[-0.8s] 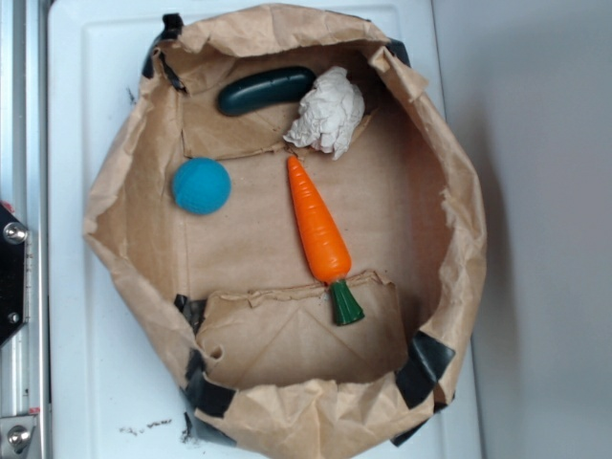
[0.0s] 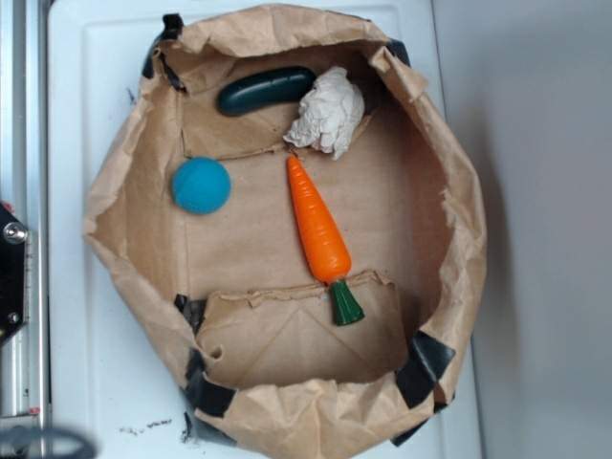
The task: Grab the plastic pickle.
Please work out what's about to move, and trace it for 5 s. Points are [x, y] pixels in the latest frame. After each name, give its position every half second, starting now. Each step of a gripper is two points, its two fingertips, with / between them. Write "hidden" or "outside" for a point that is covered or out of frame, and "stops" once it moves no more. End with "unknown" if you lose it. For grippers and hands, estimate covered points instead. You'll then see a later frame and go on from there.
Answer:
black robot gripper: outside outside [251, 258]/[258, 105] [261, 246]/[267, 95] [271, 242]/[276, 91] [279, 230]/[284, 86] [279, 215]/[283, 82] [278, 201]/[279, 77] [271, 191]/[261, 70] [269, 195]/[256, 73] [270, 208]/[260, 84]

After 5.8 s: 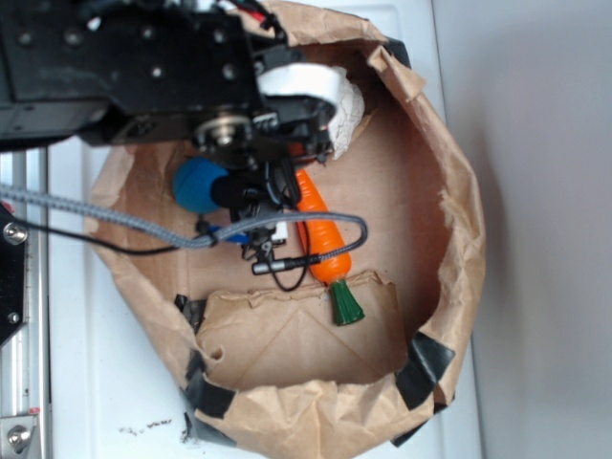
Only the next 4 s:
brown paper bag: [287, 230] [293, 229] [298, 228] [301, 228] [300, 227] [300, 226] [304, 226] [300, 226] [294, 228]
black robot gripper: [273, 229]/[265, 100] [263, 197]/[257, 72] [268, 180]/[261, 62] [293, 177]/[281, 68] [283, 175]/[274, 67] [271, 173]/[267, 67] [290, 177]/[281, 75] [280, 162]/[262, 70] [272, 144]/[250, 65]

